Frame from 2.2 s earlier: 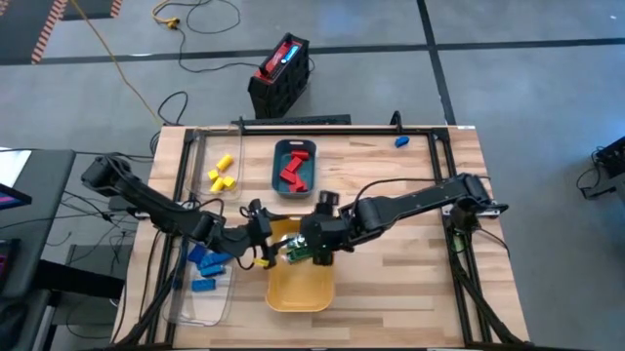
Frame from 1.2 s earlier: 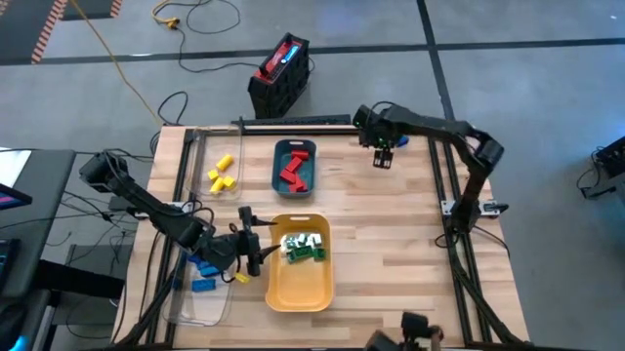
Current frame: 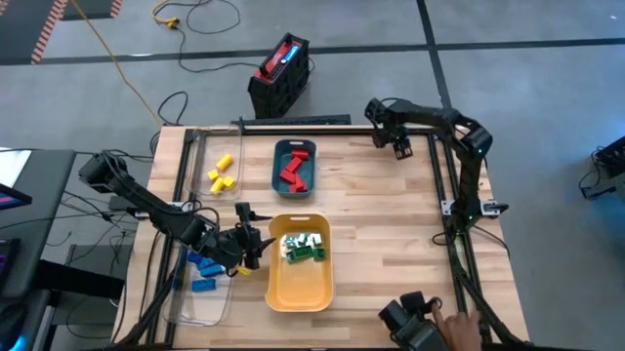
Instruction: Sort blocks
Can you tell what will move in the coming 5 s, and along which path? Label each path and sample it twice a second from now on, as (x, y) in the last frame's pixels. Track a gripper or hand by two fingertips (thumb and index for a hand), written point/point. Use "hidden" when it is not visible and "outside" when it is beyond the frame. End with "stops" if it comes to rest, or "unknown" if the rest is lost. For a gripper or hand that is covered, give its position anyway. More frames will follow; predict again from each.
blue block: hidden hidden (389, 162) (344, 197) (298, 231) (294, 231) (290, 231) hidden hidden hidden (213, 259)
hand on the right: (430, 326)/(434, 303) (421, 339)/(430, 324) (414, 349)/(427, 340) outside outside outside outside outside outside outside outside
robot's left gripper: (273, 219)/(276, 238) (272, 218)/(275, 238) (273, 218)/(276, 238) (273, 216)/(277, 235) (285, 213)/(291, 234) (292, 221)/(294, 244) (292, 225)/(293, 231) (278, 225)/(278, 232) (215, 260)/(216, 265) (202, 257)/(204, 266) (219, 245)/(220, 260)
robot's right gripper: (404, 145)/(400, 134) (404, 151)/(402, 146) (392, 165)/(390, 160) (326, 195)/(325, 189) (295, 236)/(293, 229) (287, 239)/(285, 232) (284, 238)/(283, 231) (303, 226)/(302, 210) (322, 226)/(321, 209) (315, 222)/(315, 205) (334, 209)/(334, 192)

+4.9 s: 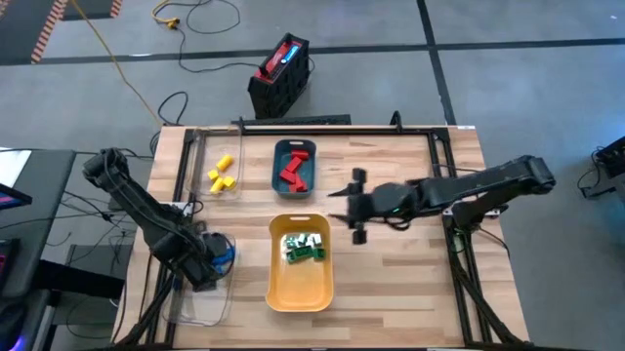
robot's left gripper: (207, 252)/(209, 267) (254, 215)/(255, 227) (245, 194)/(247, 202) (248, 195)/(249, 198) (249, 196)/(250, 198) (251, 204)/(251, 206) stops
robot's right gripper: (326, 217)/(326, 199) (364, 193)/(366, 179) (380, 180)/(382, 170) (386, 173)/(387, 167) (388, 173)/(390, 166) (386, 174)/(388, 168) (384, 177)/(386, 171) (384, 185)/(385, 180) (390, 182)/(391, 176) (394, 178)/(396, 172) (394, 178)/(396, 172)

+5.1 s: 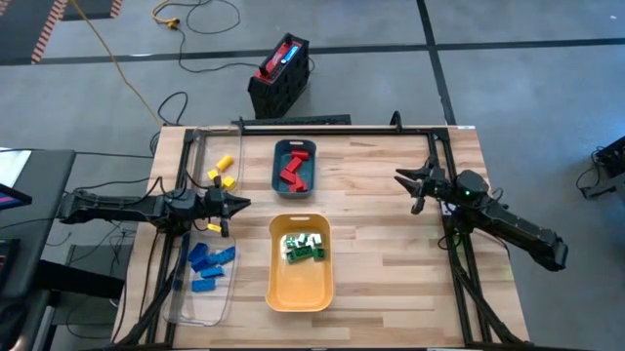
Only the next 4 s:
hand on the left: outside (0, 327)/(11, 316) (0, 319)/(13, 310) stops

